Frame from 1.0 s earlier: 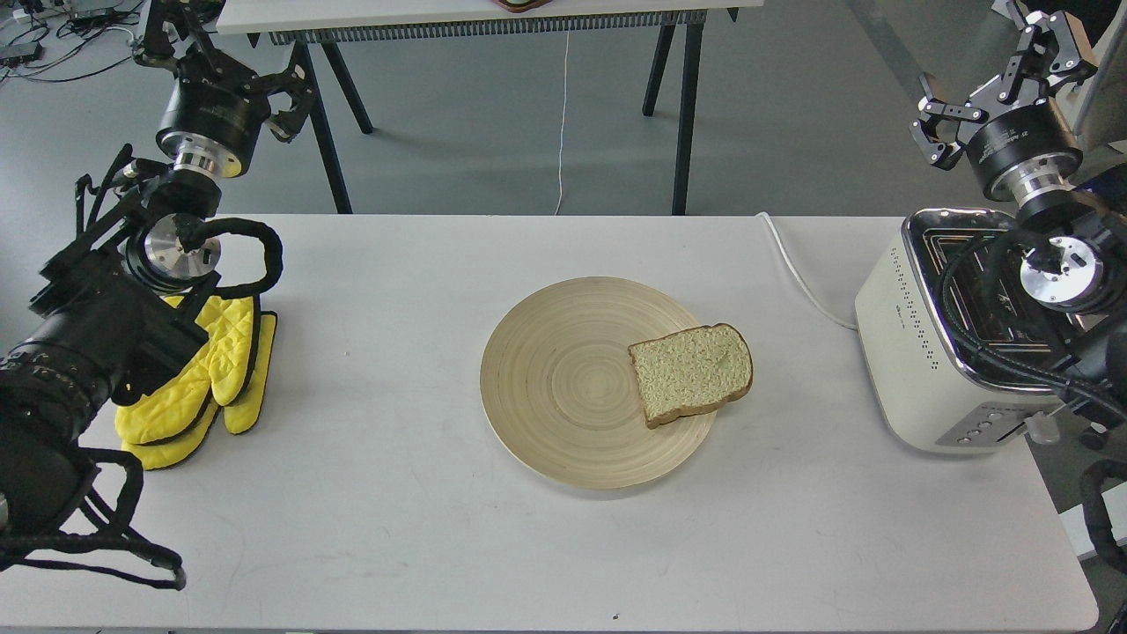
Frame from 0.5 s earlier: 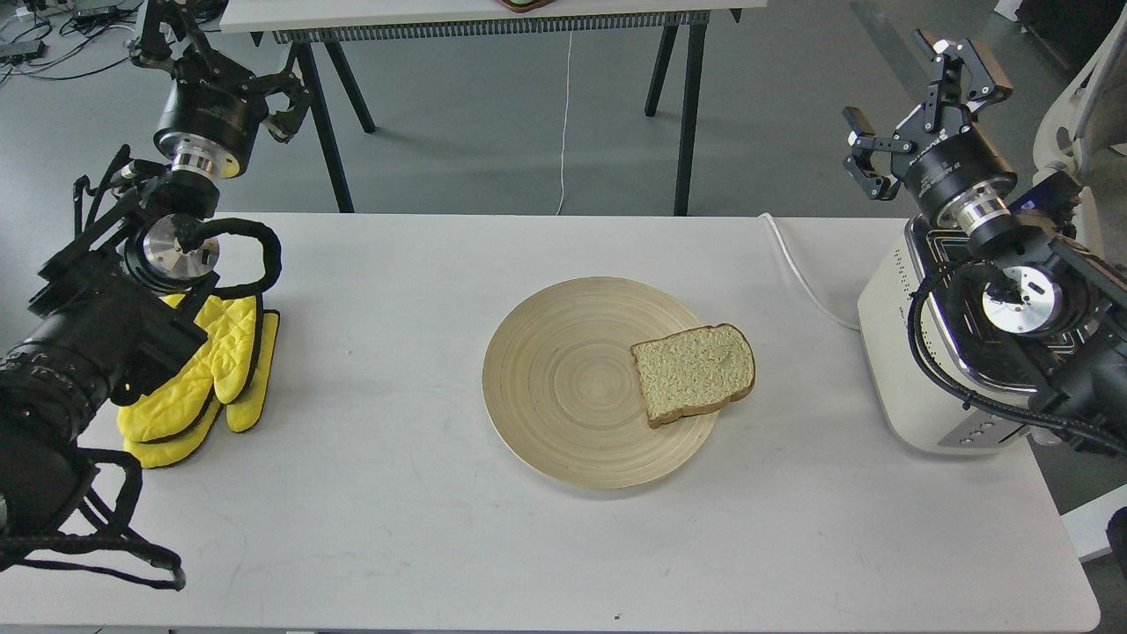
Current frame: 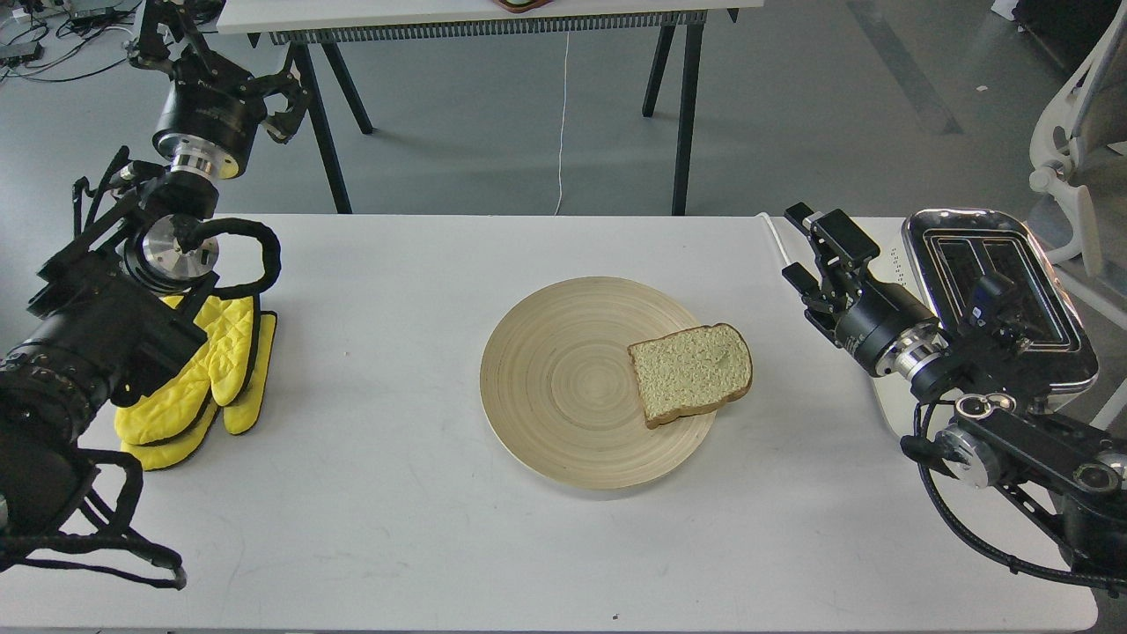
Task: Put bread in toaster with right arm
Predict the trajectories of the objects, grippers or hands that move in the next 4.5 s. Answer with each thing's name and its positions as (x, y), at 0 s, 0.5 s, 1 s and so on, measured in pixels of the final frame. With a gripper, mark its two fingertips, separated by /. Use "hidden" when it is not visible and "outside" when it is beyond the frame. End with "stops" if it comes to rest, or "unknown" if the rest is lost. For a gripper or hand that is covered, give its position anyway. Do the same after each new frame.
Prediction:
slice of bread: (690, 373) (690, 373) (690, 373) (682, 369) (833, 271) (984, 250) (1040, 260) (1015, 271) (989, 282) (983, 285)
right gripper: (789, 269)/(792, 210) (789, 355)/(771, 309) (742, 359)/(733, 341) (727, 362)/(721, 349) (877, 255)/(874, 242) (1025, 229)/(1024, 216) (1078, 219)/(1083, 199) (1029, 159)/(1057, 115) (980, 99)/(1032, 30) (949, 76)/(1025, 7)

